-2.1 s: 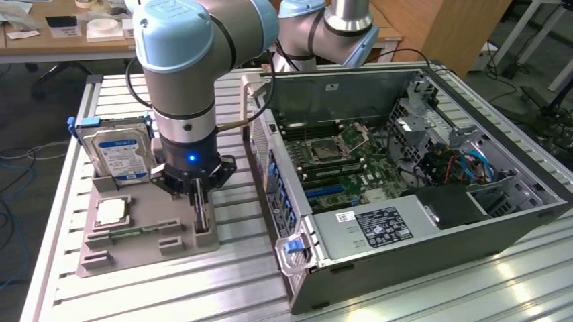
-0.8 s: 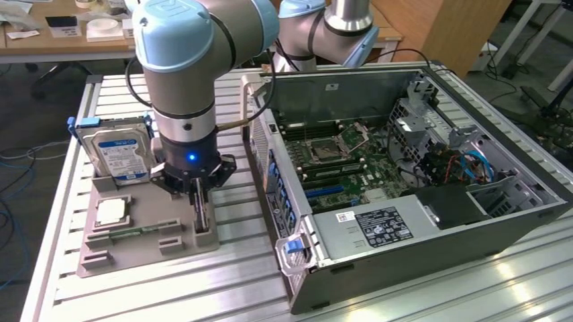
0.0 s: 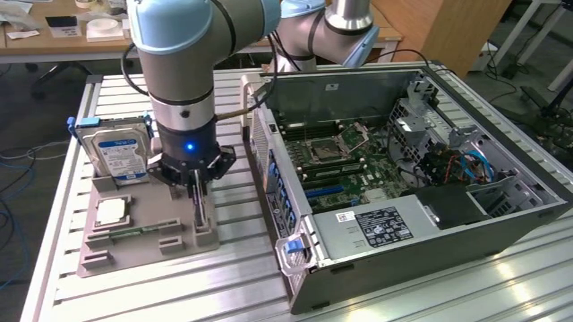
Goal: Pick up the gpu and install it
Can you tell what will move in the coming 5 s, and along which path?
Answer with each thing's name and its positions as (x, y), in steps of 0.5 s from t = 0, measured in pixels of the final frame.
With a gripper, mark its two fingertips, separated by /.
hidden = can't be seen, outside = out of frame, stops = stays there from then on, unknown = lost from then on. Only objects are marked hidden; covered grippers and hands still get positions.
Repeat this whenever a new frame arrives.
graphics card: (197, 191) (195, 184) (194, 177) (192, 170) (191, 161) (190, 151) (188, 140) (186, 128) (184, 117) (182, 110) (182, 108)
gripper: (202, 192)/(191, 194) (202, 187)/(190, 189) (201, 180)/(189, 182) (199, 172)/(187, 174) (198, 163)/(186, 165) (196, 153)/(184, 155) (195, 143)/(182, 144) (193, 132)/(179, 133) (191, 121)/(177, 122) (190, 112)/(175, 113) (190, 111)/(175, 112)

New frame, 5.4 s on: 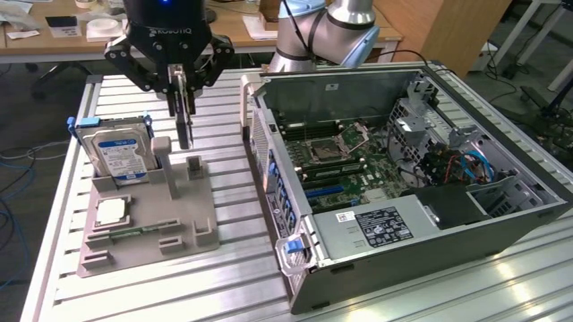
graphics card: (182, 106) (188, 105) (198, 104) (210, 102) (220, 101) (242, 100) (264, 99) (283, 97) (294, 97) (306, 95) (319, 95)
gripper: (190, 111)/(175, 112) (194, 110)/(179, 112) (203, 110)/(189, 111) (213, 108)/(199, 110) (224, 108)/(210, 109) (236, 107)/(222, 108) (263, 105)/(250, 106) (281, 103)/(269, 105) (291, 103)/(279, 104) (303, 102)/(291, 103) (316, 101)/(304, 102)

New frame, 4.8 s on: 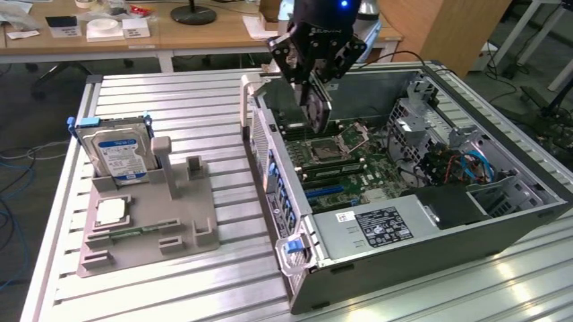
graphics card: (313, 95) (327, 94) (340, 93) (352, 92) (364, 91) (372, 90) (379, 89) (385, 88) stops
gripper: (310, 101)/(299, 102) (323, 100)/(312, 101) (336, 99)/(326, 100) (349, 98)/(339, 99) (362, 97)/(351, 98) (371, 96)/(361, 97) (378, 96)/(368, 97) (386, 95)/(376, 96) stops

